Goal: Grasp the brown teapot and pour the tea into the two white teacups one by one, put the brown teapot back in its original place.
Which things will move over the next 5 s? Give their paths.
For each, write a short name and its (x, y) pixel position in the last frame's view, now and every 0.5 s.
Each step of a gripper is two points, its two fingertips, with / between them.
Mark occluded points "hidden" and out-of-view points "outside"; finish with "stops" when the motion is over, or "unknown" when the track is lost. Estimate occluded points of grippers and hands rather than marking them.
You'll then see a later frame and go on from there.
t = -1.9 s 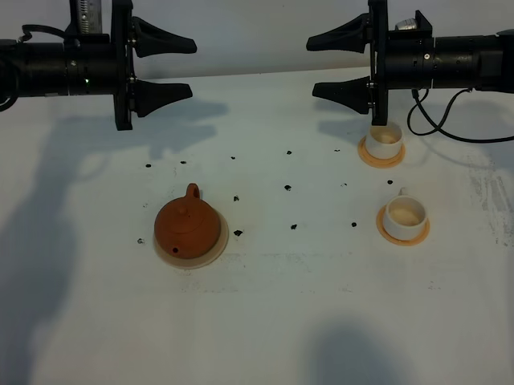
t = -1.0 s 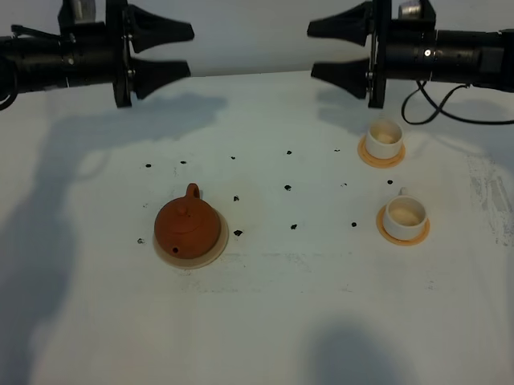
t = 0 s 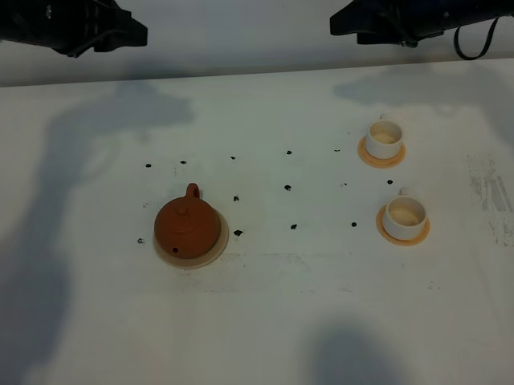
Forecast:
left gripper: (147, 35)/(114, 45) (130, 38)/(123, 54) (107, 7)/(100, 18) (88, 50)/(56, 68) (85, 66)/(53, 84) (83, 80)/(51, 97) (97, 101)/(64, 117) (111, 113)/(80, 130) (121, 100)/(107, 111) (125, 96)/(112, 107) (148, 89)/(134, 100)
right gripper: (331, 26)/(357, 38) (363, 34)/(397, 38) (393, 5)/(425, 4) (411, 1)/(445, 0) (438, 7)/(472, 8) (465, 14)/(498, 16) outside outside outside outside outside

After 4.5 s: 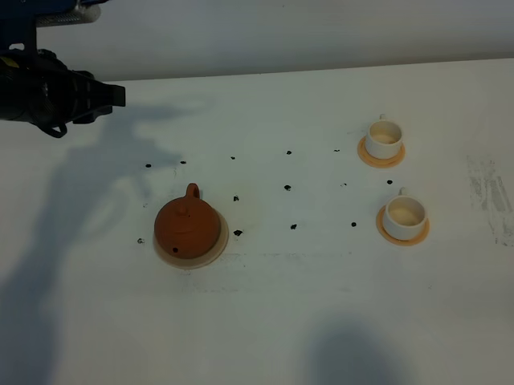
left gripper: (125, 95)/(112, 107) (149, 88)/(135, 100) (173, 81)/(159, 94) (186, 81)/(173, 94) (211, 87)/(200, 100) (225, 102)/(213, 116) (228, 126)/(213, 139) (230, 150)/(213, 162) (227, 167)/(208, 179) (221, 173)/(200, 183) (222, 171)/(200, 180)

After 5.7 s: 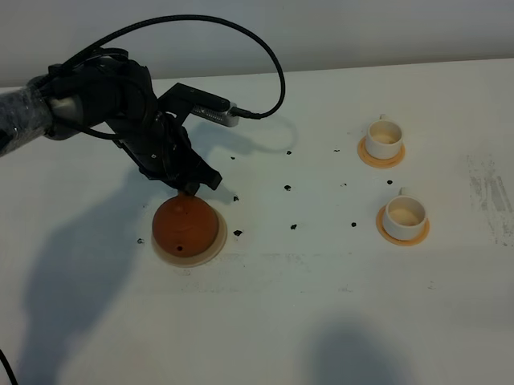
brown clay teapot: (186, 225) (184, 224) (181, 224) (177, 225) (173, 223) (170, 223) (168, 225) stops
round beige saucer: (190, 235) (188, 233) (185, 234) (182, 234) (178, 233) (175, 232) (173, 235) stops
left gripper: (218, 182)/(194, 189) (214, 183)/(189, 189) (206, 184)/(180, 190) (195, 186)/(167, 193) (185, 187)/(155, 196) (176, 189)/(144, 200) (170, 195)/(136, 210) (167, 195)/(132, 213) (149, 191)/(117, 207) (109, 206)/(91, 208) (97, 221)/(107, 207)

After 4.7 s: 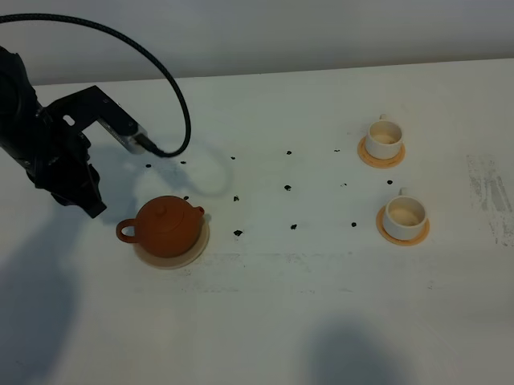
brown clay teapot: (166, 227) (166, 227) (166, 227) (166, 227) (166, 227) (166, 227) (166, 227) (166, 227) (169, 226) (175, 224) (186, 213)
left gripper: (99, 213)/(88, 205) (95, 226)/(116, 209) (90, 234)/(116, 219) (85, 243)/(117, 228) (88, 245)/(121, 229) (91, 246)/(124, 229) (91, 248)/(125, 232) (93, 249)/(127, 234) (97, 249)/(130, 233) (101, 247)/(135, 229) (112, 240)/(147, 218)

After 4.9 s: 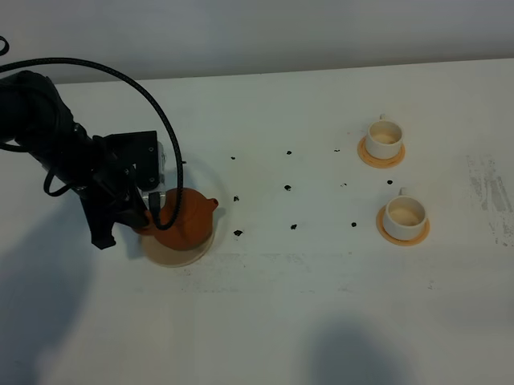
brown clay teapot: (181, 219) (214, 181) (259, 151) (317, 139) (341, 157) (351, 163) (361, 170) (368, 174) (369, 174) (371, 171) (374, 166)
left gripper: (106, 245)/(141, 224) (141, 214)/(175, 188) (188, 186)/(220, 160) (247, 168)/(279, 145) (271, 183)/(302, 157) (280, 189)/(315, 160) (290, 195)/(327, 164) (295, 197)/(336, 165) (294, 193)/(339, 162) (293, 186)/(342, 154) (294, 177)/(347, 144)

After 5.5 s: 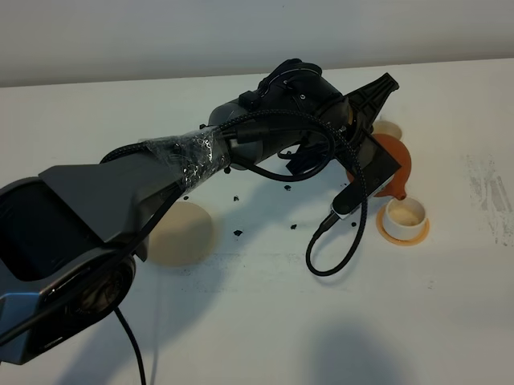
brown clay teapot: (378, 164) (385, 161) (387, 159) (390, 155) (392, 152) (393, 148) (395, 144) (397, 142) (399, 139) stops
left gripper: (294, 171)/(353, 140) (298, 169)/(361, 135) (299, 165)/(365, 132) (303, 162)/(371, 128) (305, 158)/(373, 124) (306, 154)/(374, 120) (308, 151)/(376, 116) (310, 149)/(379, 114) (312, 147)/(381, 111) stops

